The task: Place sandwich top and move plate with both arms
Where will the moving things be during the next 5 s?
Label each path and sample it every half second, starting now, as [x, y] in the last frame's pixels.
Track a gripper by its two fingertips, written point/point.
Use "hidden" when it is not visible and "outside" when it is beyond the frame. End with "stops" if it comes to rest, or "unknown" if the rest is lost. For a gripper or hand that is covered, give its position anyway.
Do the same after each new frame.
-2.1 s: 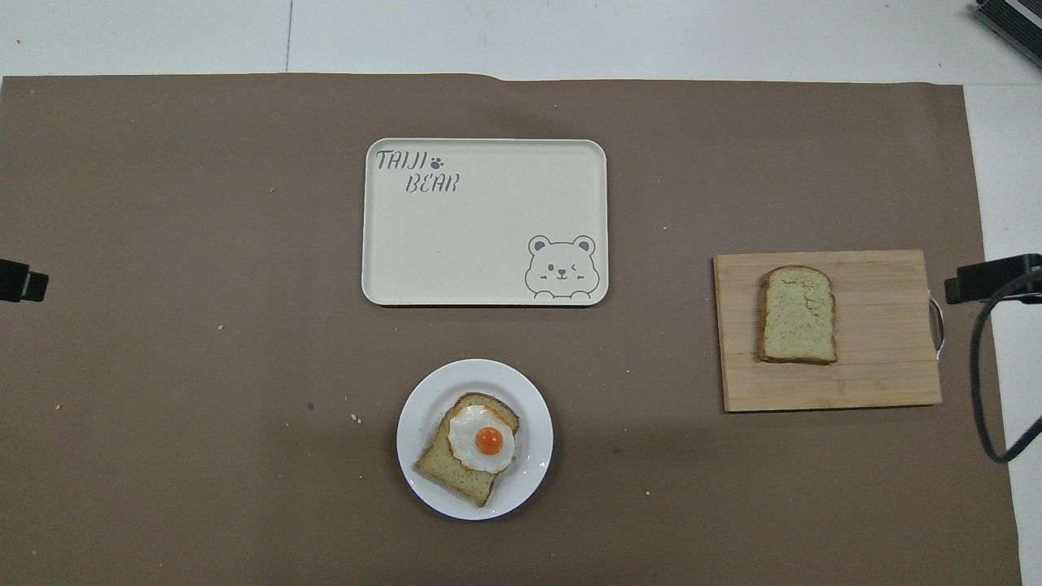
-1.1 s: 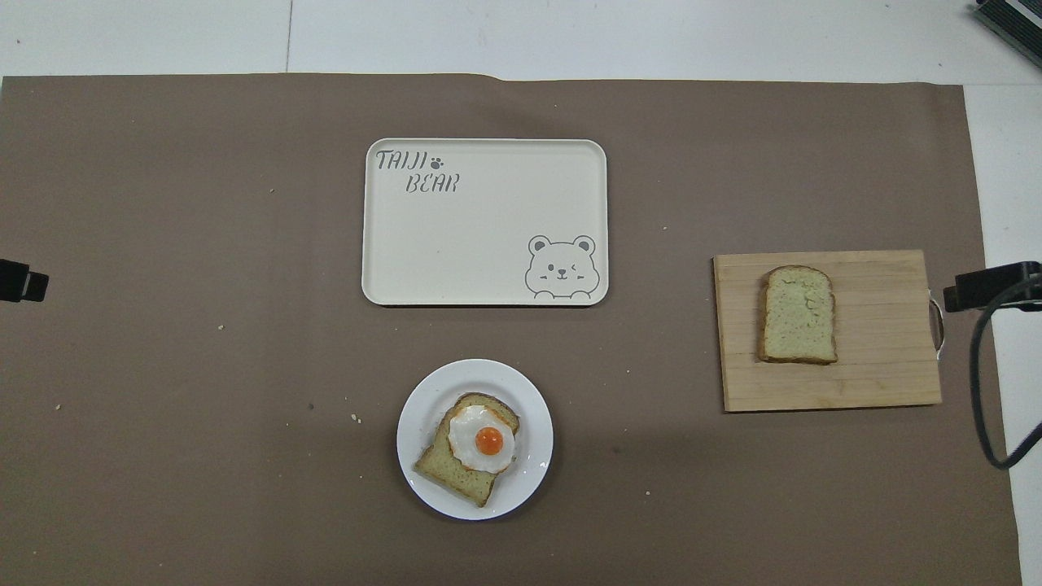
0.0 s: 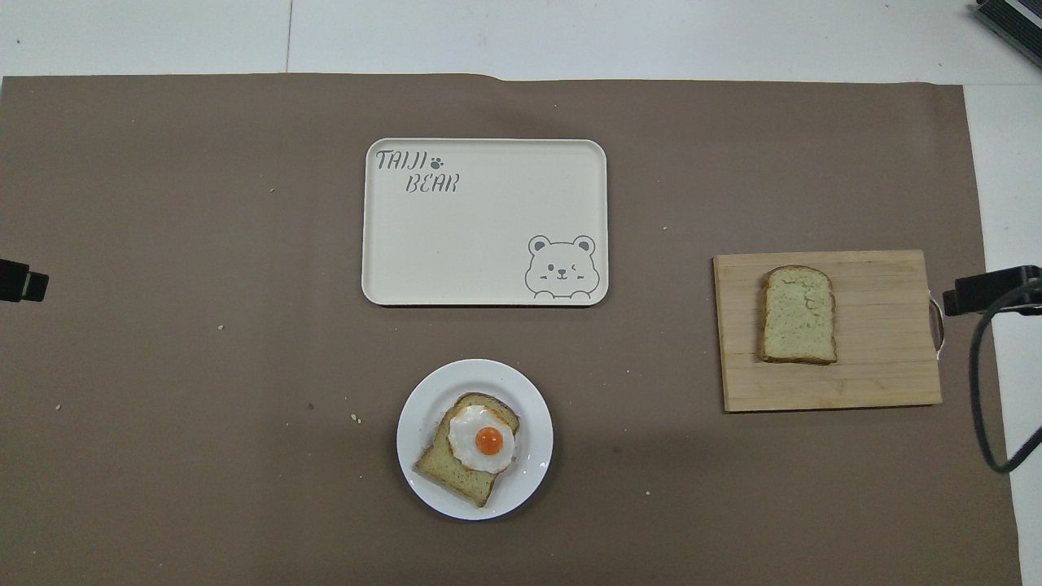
robot's right gripper: outside/[954, 303] outside/[953, 303] outside/[953, 304] outside/[953, 304] outside/[957, 304] outside/[960, 311] outside/[948, 317] [1036, 317]/[940, 319] [1011, 310]/[924, 313] [934, 308]/[862, 310] [913, 296]/[847, 299]

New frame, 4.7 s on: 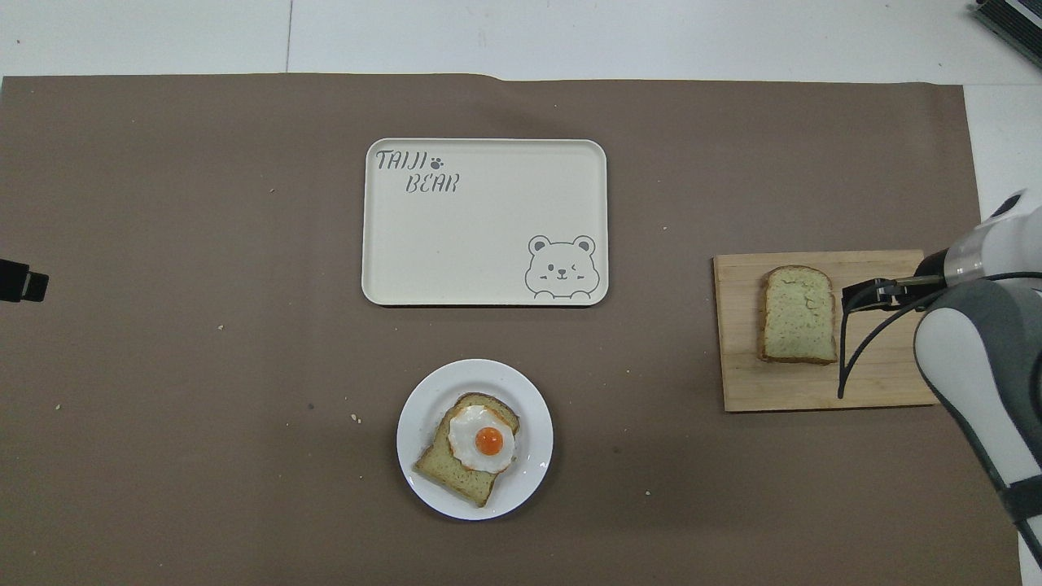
plain bread slice: [798, 316] [798, 316] [798, 316] [798, 316] [798, 316] [798, 316] [795, 315] [791, 314] [790, 312] [791, 298] [757, 298]
robot's right gripper: [916, 302]/[848, 304] [901, 296]/[837, 298] [874, 305]/[815, 302] [843, 303]/[789, 302] [852, 301]/[798, 302] [849, 311]/[795, 311] [836, 315]/[796, 314] [823, 314]/[816, 314] [821, 313]/[819, 313] [828, 291]/[825, 291] [804, 294]/[801, 294]

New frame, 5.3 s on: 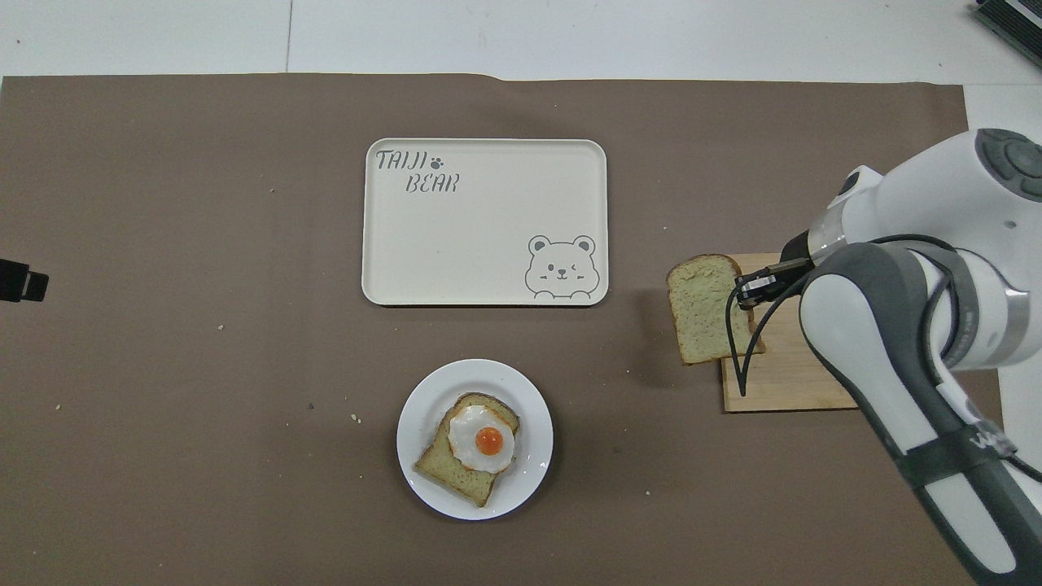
plain bread slice: [713, 309] [635, 323] [509, 351] [454, 401] [453, 427] [458, 438] [469, 438] stops
robot's left gripper: [36, 287]/outside [36, 287]/outside [36, 287]/outside [36, 287]/outside [36, 287]/outside [36, 287]/outside [36, 287]/outside [36, 287]/outside [36, 287]/outside [36, 287]/outside [65, 306]/outside
robot's right gripper: [746, 301]/[743, 301] [671, 315]/[668, 315] [542, 350]/[540, 350] [484, 401]/[481, 401] [482, 426]/[479, 426] [486, 443]/[483, 443] [510, 432]/[495, 433] [552, 409]/[494, 416] [603, 355]/[543, 365] [640, 330]/[575, 340] [675, 316]/[602, 322]

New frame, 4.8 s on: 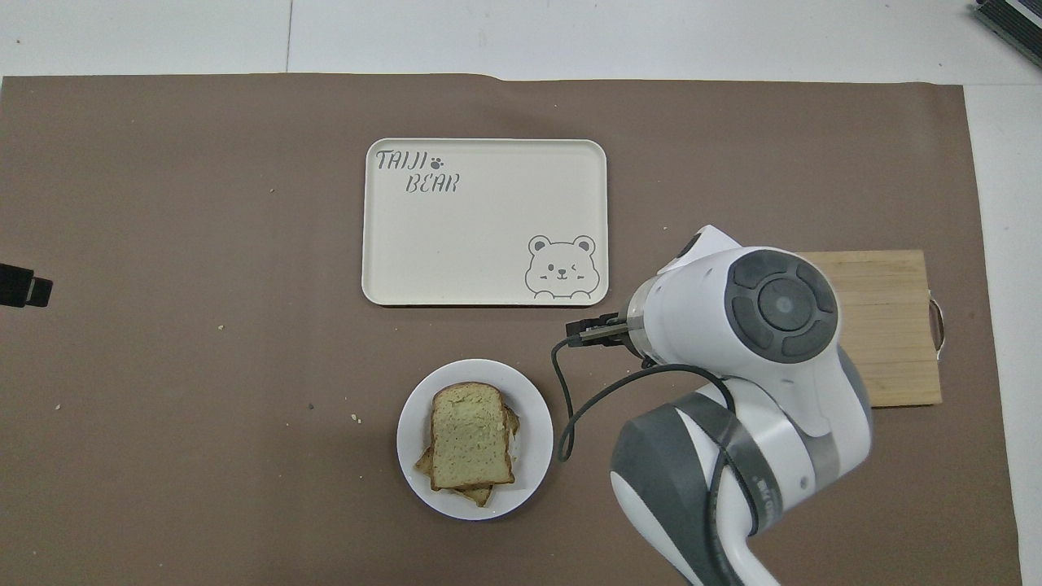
robot's left gripper: [40, 293]/outside [131, 314]/[48, 299] [264, 332]/[213, 321] [318, 371]/[280, 358] [352, 403]/[327, 388] [367, 404]/[346, 393] [386, 411]/[374, 403] [407, 423]/[396, 415] [415, 429]/[405, 423] [425, 430]/[422, 429] [422, 427]/[421, 426]
robot's right gripper: [655, 324]/[586, 333] [710, 305]/[632, 310] [784, 304]/[697, 302] [871, 293]/[784, 278] [984, 315]/[895, 287] outside/[959, 306] outside/[956, 317] outside/[949, 308] [1007, 316]/[915, 315] stops

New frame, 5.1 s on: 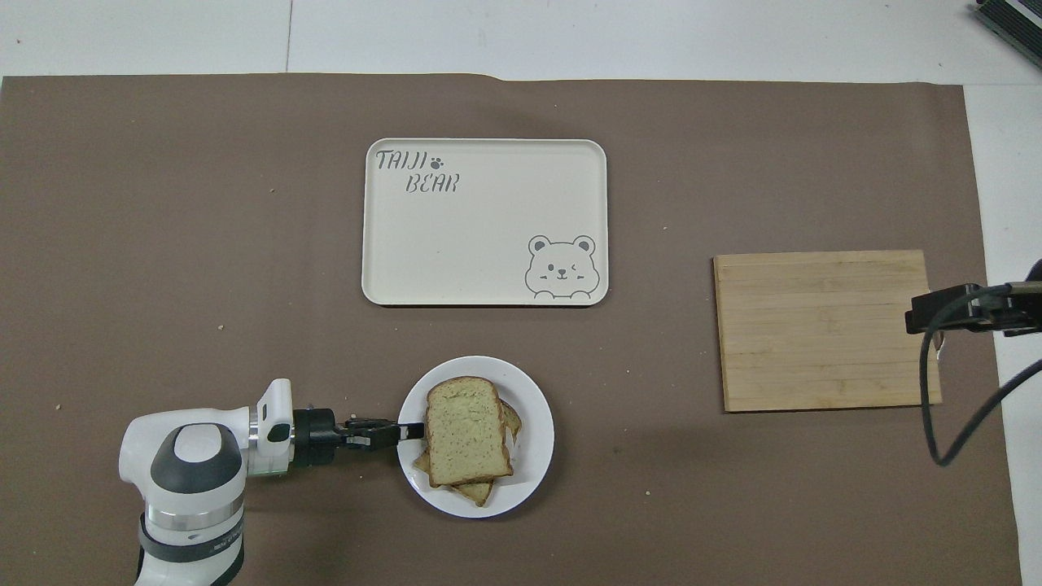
plain bread slice: [467, 431] [458, 370] [462, 270] [463, 221] [471, 205] stops
white round plate: [475, 436] [467, 375] [471, 279] [471, 229] [478, 212] [485, 213] stops
toast with fried egg: [471, 448] [462, 386] [467, 292] [466, 241] [475, 223] [482, 224] stops
robot's left gripper: [422, 426]/[421, 425] [411, 369]/[410, 368] [412, 275]/[411, 276] [414, 227]/[413, 228] [425, 212]/[424, 213] [437, 212]/[434, 214] [416, 200]/[382, 201] [318, 188]/[268, 171] [166, 206]/[93, 170] [62, 245]/outside [7, 259]/outside
robot's right gripper: [1007, 326]/[915, 323] [1010, 287]/[917, 284] [1012, 287]/[918, 284] [1013, 286]/[920, 283] [1012, 286]/[918, 283] [1011, 286]/[918, 283] [993, 289]/[899, 290] [999, 297]/[905, 297] stops

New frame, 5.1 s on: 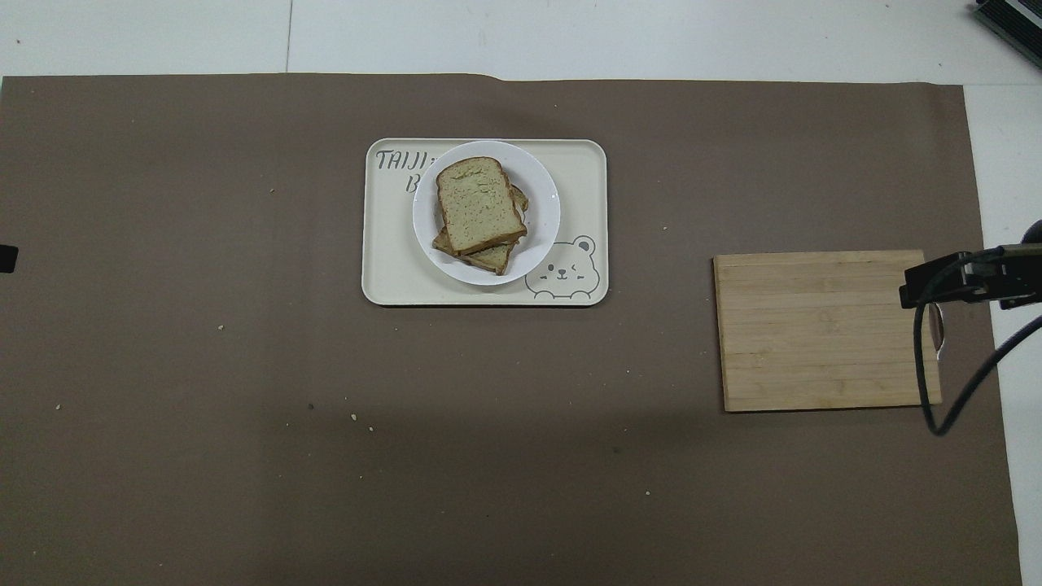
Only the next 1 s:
robot's left gripper: [6, 259]/outside [8, 275]/outside [10, 306]/outside

